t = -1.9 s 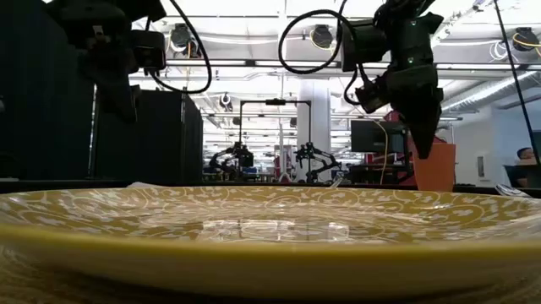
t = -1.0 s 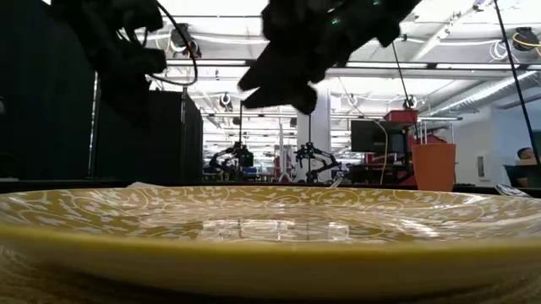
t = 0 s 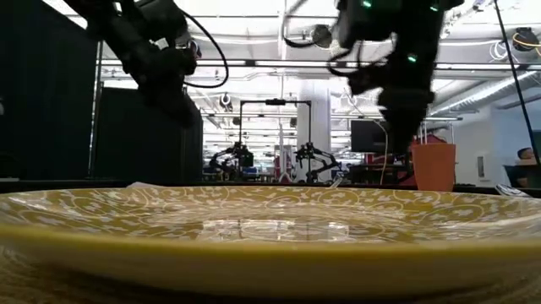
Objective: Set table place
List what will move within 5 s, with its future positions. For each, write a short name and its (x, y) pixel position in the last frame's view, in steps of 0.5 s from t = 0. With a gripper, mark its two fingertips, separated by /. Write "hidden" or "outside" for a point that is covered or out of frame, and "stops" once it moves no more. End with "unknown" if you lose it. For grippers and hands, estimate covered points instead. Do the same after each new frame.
pink cloth napkin: (184, 189) (184, 189) (184, 189) (184, 189) (184, 189) (171, 189) (148, 190) (137, 191) stops
left gripper: (187, 128)/(193, 125) (248, 114)/(258, 110) (264, 129)/(275, 125) (251, 163)/(261, 160) (239, 186)/(248, 184) (213, 190)/(222, 188) (211, 174)/(219, 171) (268, 132)/(275, 126) (294, 160)/(300, 156) (291, 158)/(297, 155) (285, 167)/(291, 165)
right gripper: (397, 160)/(402, 159) (431, 160)/(423, 156) (447, 165)/(436, 160) (452, 173)/(442, 169) (453, 168)/(444, 164) (449, 156)/(440, 150) (433, 154)/(424, 147) (392, 151)/(383, 144) (378, 178)/(370, 174) (376, 185)/(369, 182) (376, 185)/(368, 182)

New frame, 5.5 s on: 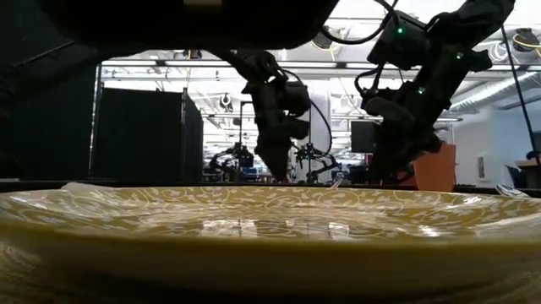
left gripper: (280, 182)/(285, 180) (288, 176)/(295, 174) (297, 171)/(304, 168) (302, 167)/(309, 164) (301, 169)/(307, 166) outside (281, 187)/(287, 187) (281, 179)/(286, 178) (276, 121)/(281, 119) (242, 99)/(249, 96) (191, 122)/(201, 118)
right gripper: (375, 185)/(368, 182) (375, 185)/(368, 182) (375, 185)/(368, 182) (375, 185)/(368, 182) (374, 185)/(367, 182) outside (372, 182)/(365, 179) (373, 182)/(367, 179) (375, 180)/(369, 176) (381, 161)/(375, 158) (389, 134)/(385, 130)

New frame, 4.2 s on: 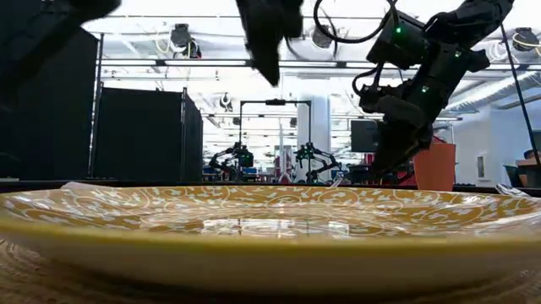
pink cloth napkin: (135, 191) (135, 191) (135, 191) (135, 191) (135, 191) (134, 191) (132, 192) (131, 192) (130, 192) (142, 191) (157, 191)
yellow patterned plate: (274, 238) (274, 238) (274, 238) (274, 238) (274, 238) (274, 238) (274, 238) (274, 238) (274, 238) (281, 242) (289, 247)
left gripper: (273, 86)/(278, 84) (222, 108)/(230, 105) (171, 130)/(182, 127) (131, 154)/(142, 151) (99, 179)/(109, 176) (83, 194)/(93, 192) (91, 194)/(101, 192) (98, 193)/(108, 192) (99, 194)/(110, 192) (113, 195)/(126, 193) (141, 171)/(154, 168)
right gripper: (375, 178)/(369, 175) (384, 150)/(379, 147) (393, 123)/(388, 119) (371, 133)/(366, 130) (329, 169)/(323, 167) (303, 191)/(296, 189) (301, 191)/(293, 189) (312, 190)/(304, 189) (318, 191)/(310, 189) (310, 191)/(302, 189) (292, 178)/(285, 175)

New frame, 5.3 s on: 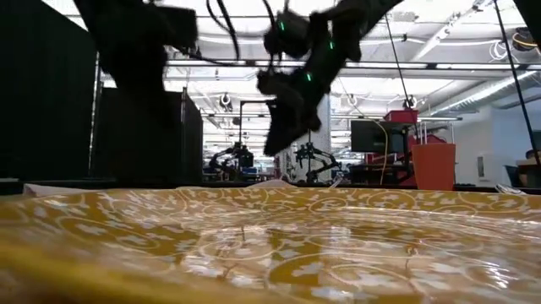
left gripper: (162, 130)/(172, 126) (58, 163)/(82, 158) (7, 182)/(37, 177) (0, 198)/(25, 193) (0, 201)/(25, 196) (15, 203)/(39, 198) (13, 200)/(39, 195) (7, 192)/(40, 187) (4, 190)/(46, 186) (13, 194)/(56, 192) (56, 193)/(64, 191)
right gripper: (270, 156)/(265, 153) (229, 157)/(217, 149) (185, 175)/(172, 166) (161, 187)/(145, 181) (135, 197)/(119, 191) (131, 197)/(120, 192) (132, 196)/(124, 192) (139, 196)/(131, 192) stops

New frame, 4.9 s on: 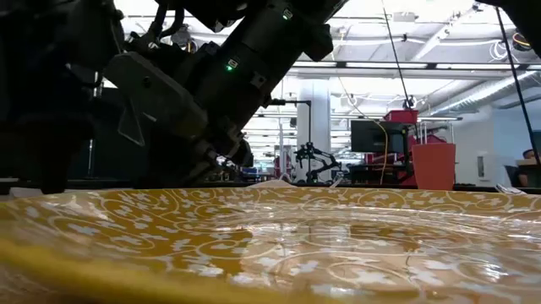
pink cloth napkin: (152, 192) (145, 183) (163, 171) (189, 161) (225, 157) (253, 163) (266, 165) (262, 169) (259, 174) (264, 177) (267, 179)
left gripper: (47, 197)/(57, 195) (89, 177)/(96, 174) (119, 149)/(125, 145) (154, 122)/(160, 118) (194, 106)/(200, 103) (219, 125)/(224, 122) (232, 131)/(237, 129) (244, 137)/(249, 135) (256, 143)/(261, 141) (248, 155)/(255, 153) (253, 150)/(260, 147)
right gripper: (142, 195)/(134, 192) (140, 194)/(133, 191) (169, 158)/(162, 155) (206, 131)/(200, 128) (253, 120)/(247, 118) (286, 120)/(281, 118) (302, 127)/(297, 125) (312, 135)/(311, 131) (322, 142)/(326, 137) stops

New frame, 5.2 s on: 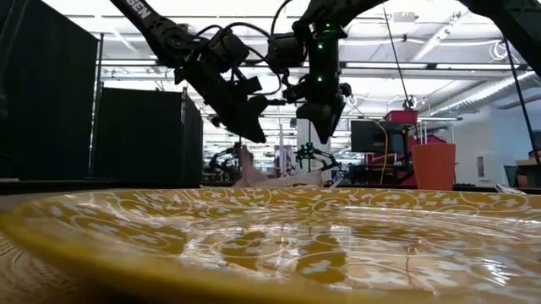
pink cloth napkin: (267, 179) (267, 180) (267, 180) (267, 181) (266, 181) (250, 181) (205, 181) (201, 181) stops
left gripper: (260, 144)/(265, 140) (252, 152)/(258, 148) (244, 160)/(250, 157) (236, 168)/(242, 165) (237, 184)/(242, 182) (216, 189)/(224, 188) (167, 183)/(175, 181) (153, 144)/(160, 141) (139, 105)/(145, 101) stops
right gripper: (324, 144)/(329, 138) (318, 146)/(323, 141) (313, 148)/(317, 144) (308, 149)/(311, 148) (314, 147)/(318, 145) (317, 146)/(321, 144) (308, 147)/(311, 145) (267, 150)/(266, 148) (227, 154)/(221, 151) (240, 185)/(234, 183) (243, 189)/(237, 187)

